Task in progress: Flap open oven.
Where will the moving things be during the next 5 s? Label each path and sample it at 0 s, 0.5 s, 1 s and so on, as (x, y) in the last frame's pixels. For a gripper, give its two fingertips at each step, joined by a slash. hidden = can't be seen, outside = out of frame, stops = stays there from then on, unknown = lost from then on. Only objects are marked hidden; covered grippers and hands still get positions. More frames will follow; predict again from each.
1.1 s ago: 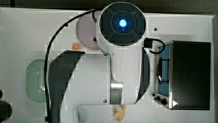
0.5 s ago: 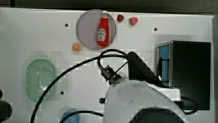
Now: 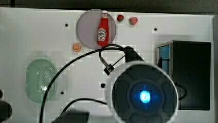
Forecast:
blue oven door with black handle: (164, 70) (164, 70) (164, 70) (164, 70) (164, 70) (164, 70) (164, 70) (163, 70) (159, 70) (154, 70) (150, 70)
robot gripper: (136, 61)/(146, 73) (137, 62)/(146, 71) (152, 62)/(159, 71) (168, 62)/(172, 70) (171, 62)/(174, 70) (169, 62)/(171, 69) (167, 63)/(169, 69) (164, 65)/(165, 70) (158, 66)/(158, 70) (148, 67)/(148, 71) (140, 68)/(139, 72)

